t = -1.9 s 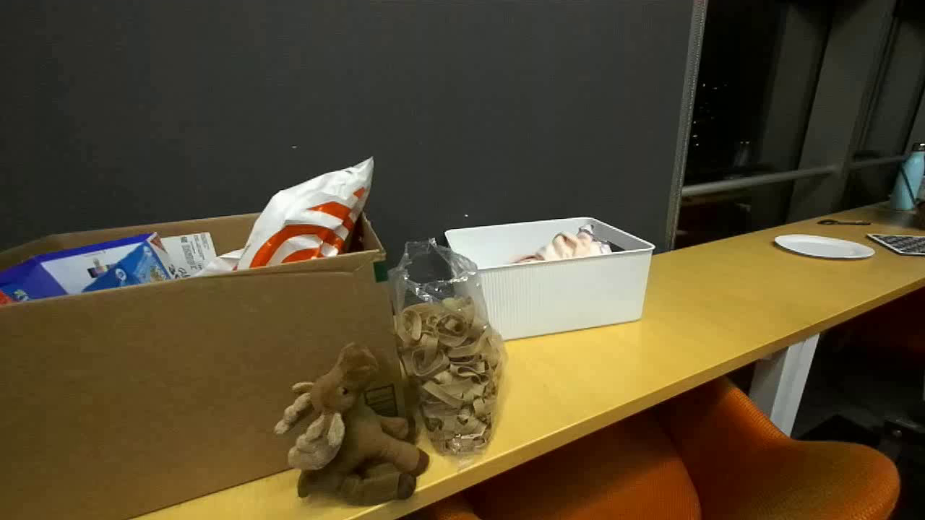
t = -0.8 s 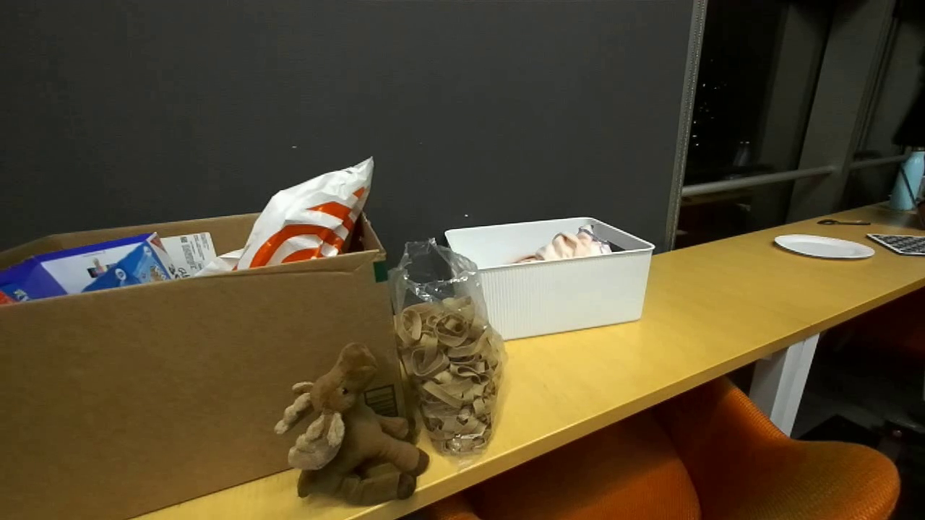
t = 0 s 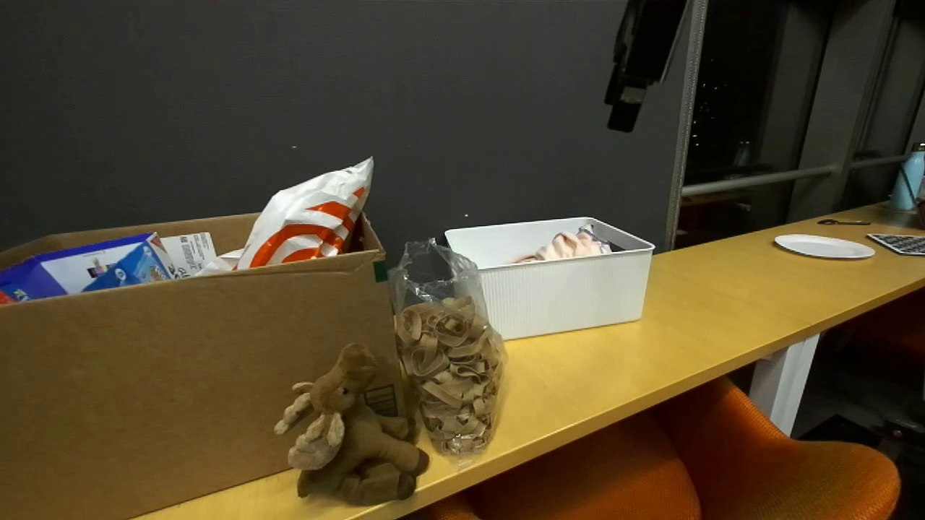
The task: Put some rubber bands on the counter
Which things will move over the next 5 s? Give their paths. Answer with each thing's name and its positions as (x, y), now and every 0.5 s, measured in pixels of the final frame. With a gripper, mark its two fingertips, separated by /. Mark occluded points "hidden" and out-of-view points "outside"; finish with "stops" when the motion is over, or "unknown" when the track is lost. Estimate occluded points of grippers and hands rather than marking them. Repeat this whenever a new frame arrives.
gripper: (613, 104)/(619, 129) (527, 180)/(530, 197) (461, 225)/(461, 225) (456, 242)/(456, 242) (444, 261)/(443, 262) (438, 286)/(438, 286) (466, 289)/(466, 290) (465, 292)/(465, 292) (465, 305)/(464, 308) (456, 291)/(455, 316) (458, 299)/(456, 330)

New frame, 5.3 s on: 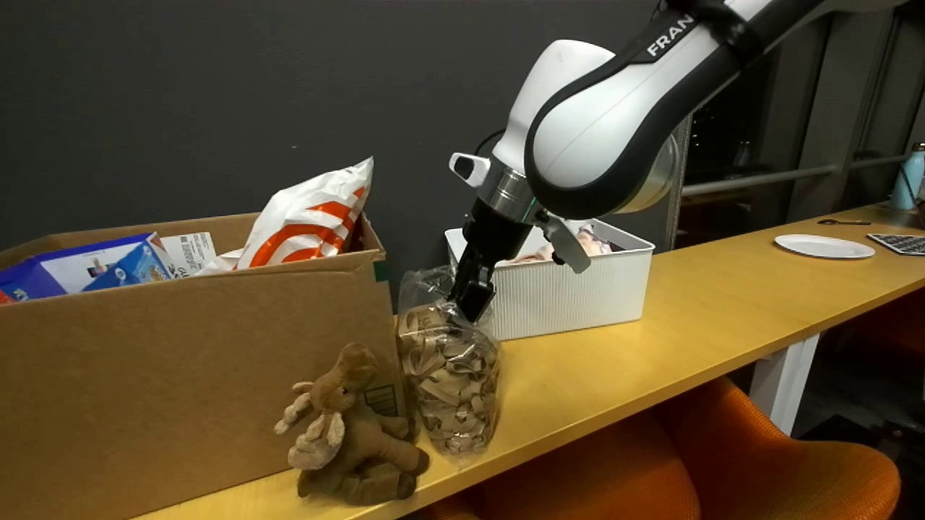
small clump of tan rubber bands: (447, 329) (448, 319) (449, 309) (453, 288) (469, 226) (550, 189) (645, 222) (634, 275) (599, 317) (596, 359) (597, 360)
gripper: (454, 304)/(452, 331) (447, 319)/(447, 324) (454, 315)/(454, 317) (452, 283)/(452, 284) (465, 222)/(465, 223) (534, 177)/(534, 178) (648, 218)/(648, 218) (626, 272)/(626, 273) (597, 284)/(595, 293) (588, 252)/(579, 280) (542, 177)/(529, 212)

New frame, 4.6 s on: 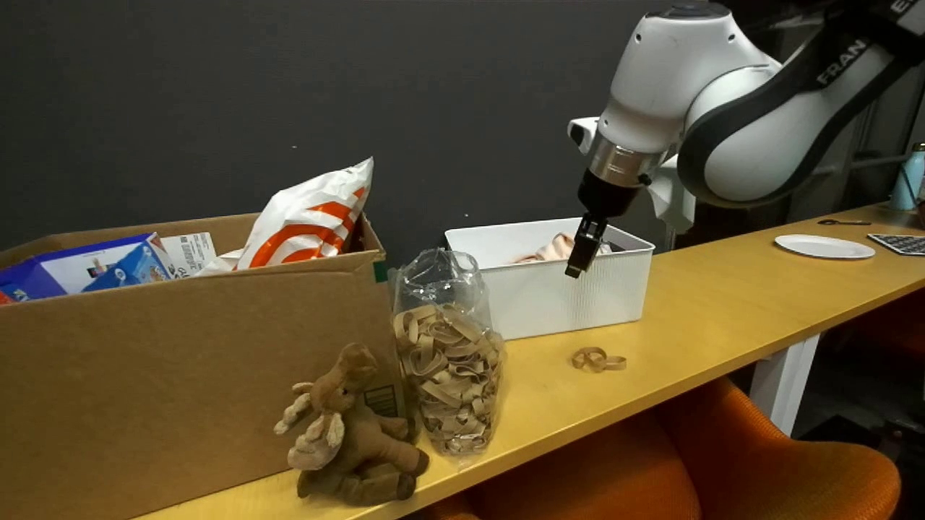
gripper: (582, 241)/(571, 273) (530, 158)/(516, 192) (500, 149)/(487, 175) (502, 159)/(489, 185) (492, 205)/(486, 219) (456, 239)/(456, 240) (435, 272)/(435, 273) (447, 300)/(447, 301) (447, 320)/(447, 322) (442, 308)/(443, 334) (463, 314)/(465, 353)

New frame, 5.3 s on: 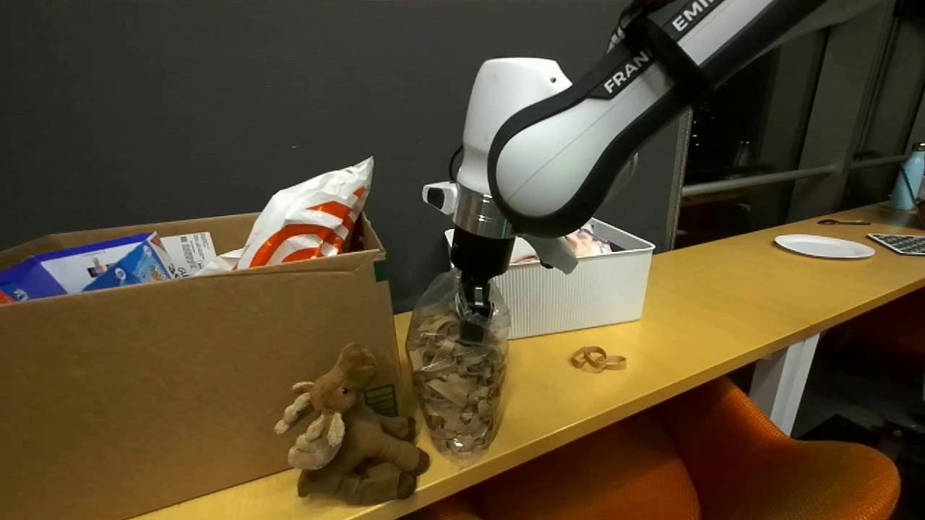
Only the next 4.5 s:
large clump of tan rubber bands: (458, 348) (454, 345) (448, 300) (441, 252) (474, 182) (573, 201) (601, 292) (572, 335) (560, 357) (559, 360)
gripper: (465, 320)/(466, 353) (463, 334)/(463, 344) (453, 312)/(453, 315) (447, 252)/(446, 255) (474, 185)/(474, 188) (574, 204)/(573, 206) (600, 287)/(600, 290) (572, 321)/(570, 330) (561, 299)/(555, 326) (561, 273)/(549, 303)

